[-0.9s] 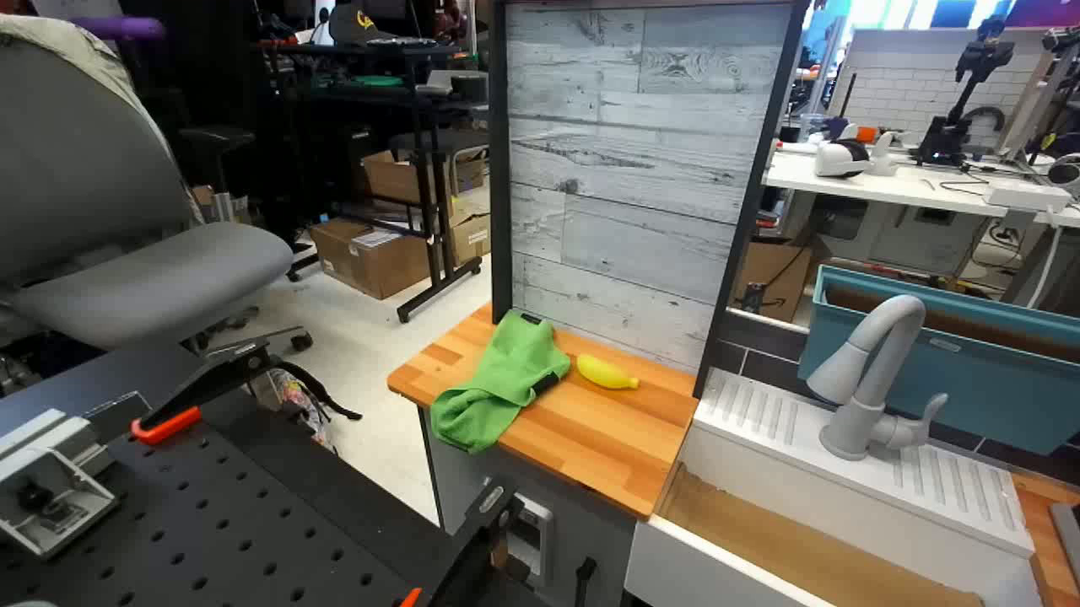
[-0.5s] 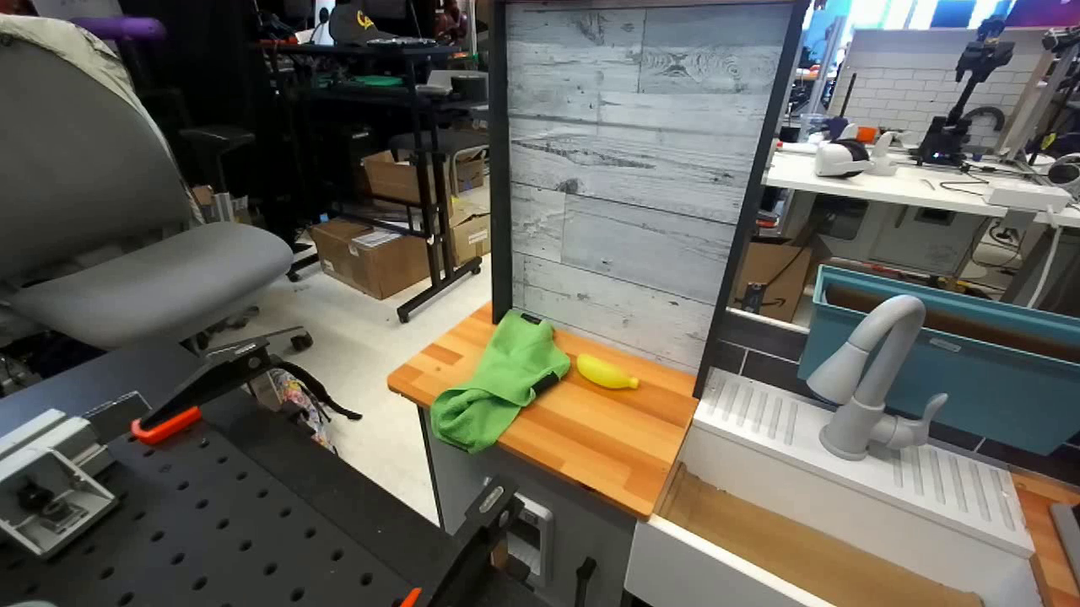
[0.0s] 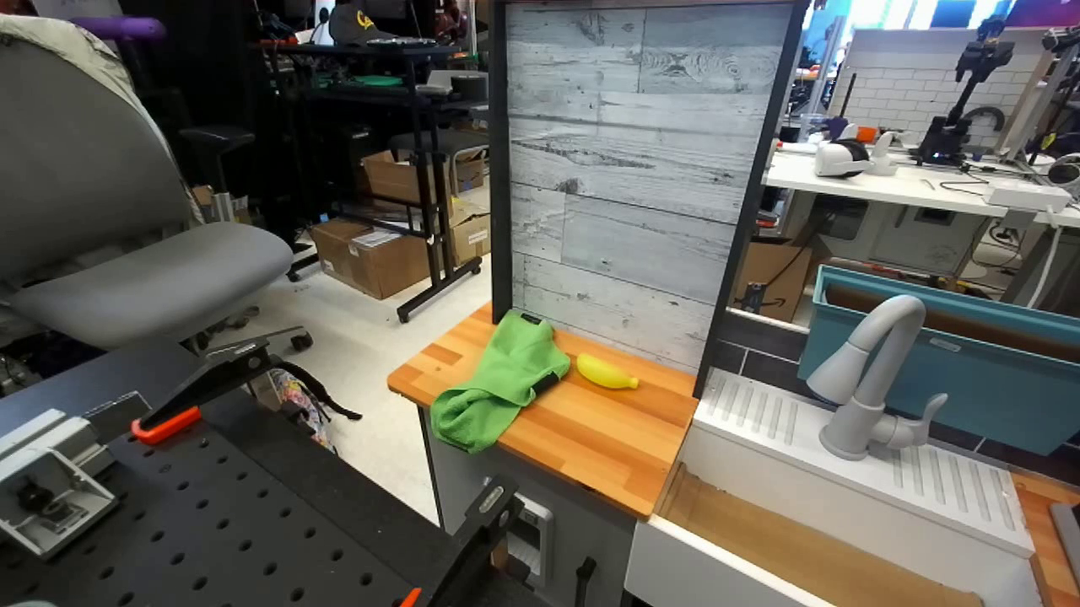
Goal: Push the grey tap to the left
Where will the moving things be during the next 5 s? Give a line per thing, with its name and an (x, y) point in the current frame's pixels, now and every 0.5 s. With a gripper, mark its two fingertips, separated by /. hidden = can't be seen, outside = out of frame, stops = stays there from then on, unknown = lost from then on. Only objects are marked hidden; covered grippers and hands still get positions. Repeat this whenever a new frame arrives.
gripper: outside outside outside outside (708, 65)/(591, 60) (857, 164)/(728, 145) (944, 278)/(809, 239) (932, 342)/(820, 292) (912, 357)/(816, 308) (871, 354)/(829, 331) (863, 349)/(841, 337)

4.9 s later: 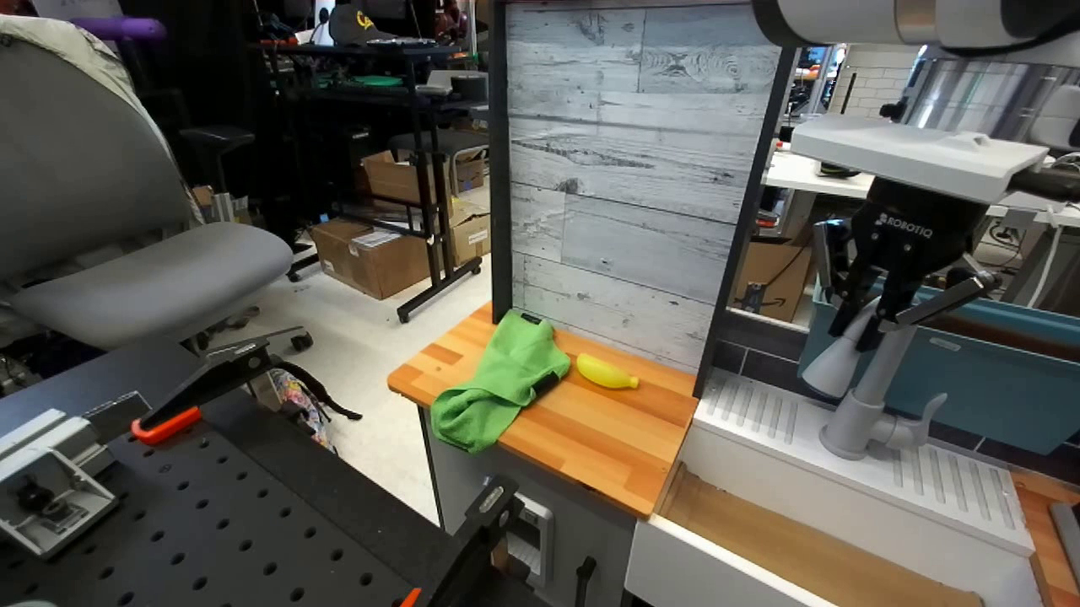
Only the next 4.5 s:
gripper: (864, 350)/(841, 338) (853, 345)/(833, 333) (838, 336)/(822, 324) (830, 330)/(816, 318) (821, 321)/(810, 308) (813, 312)/(791, 284) (812, 312)/(775, 264) (814, 313)/(776, 264) (832, 304)/(787, 249) (878, 302)/(812, 239)

